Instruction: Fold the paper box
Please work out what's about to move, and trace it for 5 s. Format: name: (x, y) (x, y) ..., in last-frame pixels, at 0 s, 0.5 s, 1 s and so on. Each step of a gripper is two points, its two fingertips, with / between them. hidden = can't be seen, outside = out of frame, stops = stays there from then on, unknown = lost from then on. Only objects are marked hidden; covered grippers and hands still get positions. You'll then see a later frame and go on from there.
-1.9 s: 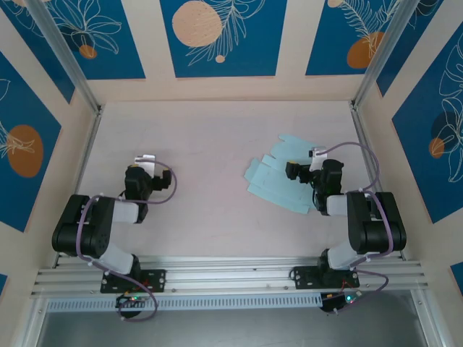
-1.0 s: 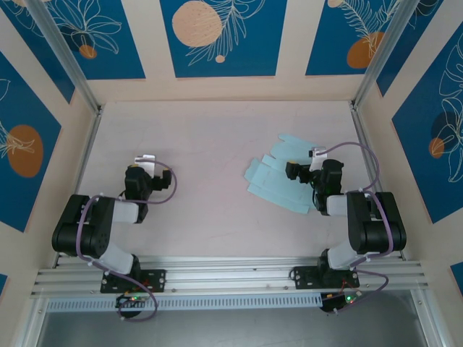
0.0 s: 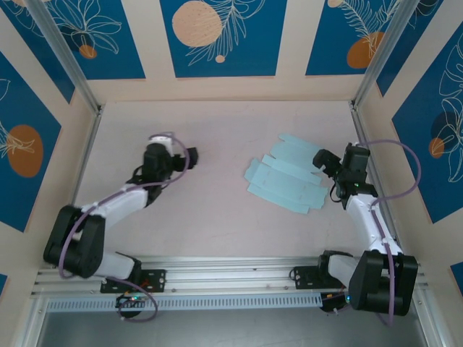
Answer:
light blue paper box: (287, 175) (287, 175) (287, 175) (279, 175) (257, 168) (255, 163) (259, 163) (259, 167) (255, 167) (249, 165) (246, 162)
robot's left gripper: (170, 151)/(193, 149) (241, 156)/(258, 158) (244, 171)/(258, 173) (246, 168)/(246, 168) (218, 147)/(218, 147) (222, 145)/(222, 145) (226, 143)/(226, 143) (225, 144)/(225, 144) (193, 127)/(203, 148) (196, 146)/(204, 163) (205, 153)/(208, 162)
robot's right gripper: (321, 156)/(343, 169) (320, 172)/(341, 188) (317, 172)/(338, 187) (307, 166)/(330, 178) (259, 155)/(282, 154) (236, 132)/(249, 120) (232, 142)/(240, 130) (232, 142)/(233, 140) (235, 135)/(235, 135) (233, 131)/(234, 131) (231, 129)/(231, 129)

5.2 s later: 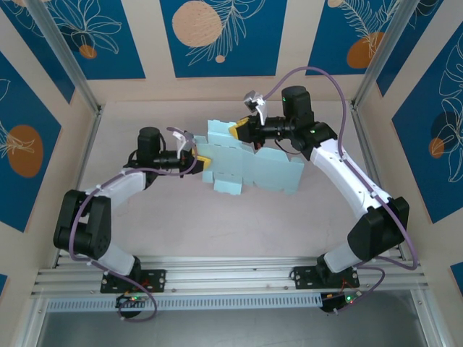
light blue paper box: (245, 160) (247, 161) (233, 165) (227, 178) (227, 172) (227, 169) (227, 168) (227, 169) (227, 169) stops
robot's left gripper: (210, 155)/(211, 161) (209, 153)/(209, 154) (207, 141)/(207, 142) (215, 148)/(215, 148) (217, 142)/(218, 143) stops
robot's right gripper: (230, 130)/(231, 130) (236, 128)/(236, 128) (254, 145)/(264, 142) (272, 145)/(284, 148) (263, 156)/(272, 162) (254, 158)/(262, 163) (247, 153)/(252, 157) (246, 149)/(251, 152) (249, 152)/(257, 157) (244, 156)/(248, 158) (242, 153)/(249, 158)

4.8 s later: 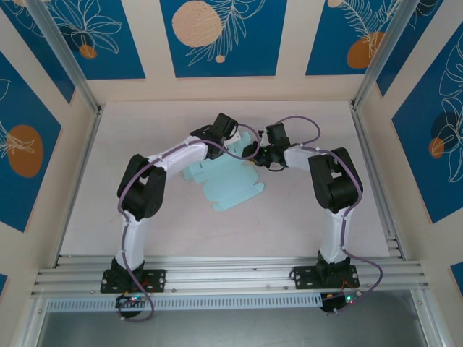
light blue paper box: (223, 170) (225, 171) (227, 172) (229, 171) (231, 167) (233, 163) (233, 159) (232, 157) (231, 159) (229, 161) (229, 167)
robot's left gripper: (215, 140)/(215, 142) (216, 139)/(217, 140) (218, 141)/(218, 142) (217, 142)/(218, 143) (219, 138)/(219, 138) (219, 136)/(219, 137) (225, 127)/(225, 128) (232, 129)/(232, 130) (232, 132)/(232, 133) (231, 134)/(231, 135) (231, 137)/(231, 141)
robot's right gripper: (242, 155)/(245, 157) (248, 146)/(257, 151) (251, 143)/(261, 148) (249, 149)/(254, 153) (246, 148)/(251, 153) (253, 144)/(257, 149) (275, 129)/(278, 133) (269, 126)/(273, 131) (260, 140)/(264, 145) stops

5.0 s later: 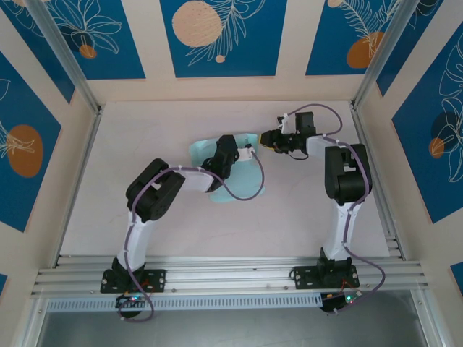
light blue paper box: (229, 167) (233, 162) (234, 161) (234, 162) (233, 164) (232, 165) (231, 168) (231, 170) (234, 174) (239, 180) (240, 181)
robot's left gripper: (231, 137)/(231, 141) (234, 135)/(234, 136) (236, 136)/(236, 136) (236, 135)/(236, 136) (238, 138)/(238, 139) (239, 140)/(239, 141) (238, 144)/(238, 145) (240, 147)/(240, 148) (244, 150)/(244, 151) (250, 158)/(250, 159) (250, 158)/(250, 159)
robot's right gripper: (258, 141)/(262, 143) (268, 134)/(273, 136) (279, 129)/(283, 133) (262, 125)/(266, 130) (261, 150)/(266, 154) (255, 152)/(260, 156) (253, 158)/(259, 160) (248, 170)/(254, 172) (253, 171)/(259, 172) (257, 187)/(265, 188) (274, 184)/(285, 184)

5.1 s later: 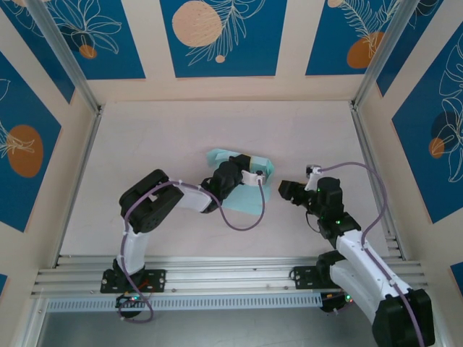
robot's left gripper: (251, 158)/(251, 159) (251, 157)/(251, 158) (252, 157)/(252, 157) (252, 157)/(252, 159) (250, 156)/(250, 159) (246, 154)/(247, 171) (229, 139)/(246, 161) (193, 146)/(210, 150) (212, 158)/(226, 159) (214, 170)/(228, 168) (222, 167)/(235, 164)
robot's right gripper: (281, 182)/(293, 184) (280, 176)/(291, 180) (266, 174)/(276, 176) (259, 174)/(268, 175) (262, 173)/(266, 172) (262, 172)/(264, 171) (260, 173)/(261, 172) stops

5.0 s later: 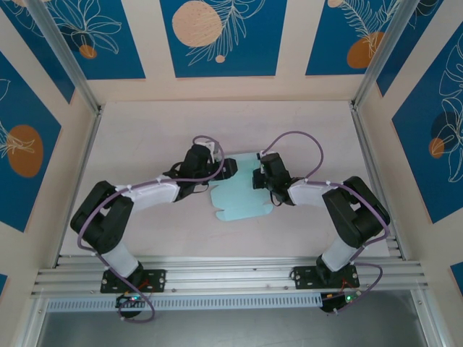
light blue paper box: (236, 185) (235, 186) (234, 185) (234, 185) (235, 183) (234, 182) (233, 181) (232, 179) (231, 177) (229, 176) (226, 175)
robot's left gripper: (222, 167)/(235, 164) (202, 179)/(222, 174) (204, 183)/(222, 177) (206, 183)/(223, 176) (211, 179)/(225, 174) (210, 176)/(224, 171) (207, 175)/(222, 170) (207, 174)/(220, 170) (209, 172)/(222, 170) (210, 171)/(227, 175) (201, 168)/(221, 173)
robot's right gripper: (257, 172)/(258, 172) (257, 174)/(257, 174) (256, 173)/(257, 173) (257, 173)/(258, 173) (257, 173)/(258, 173) (256, 173)/(257, 173) (255, 173)/(256, 173) (251, 172)/(252, 171) (250, 171)/(251, 171) stops

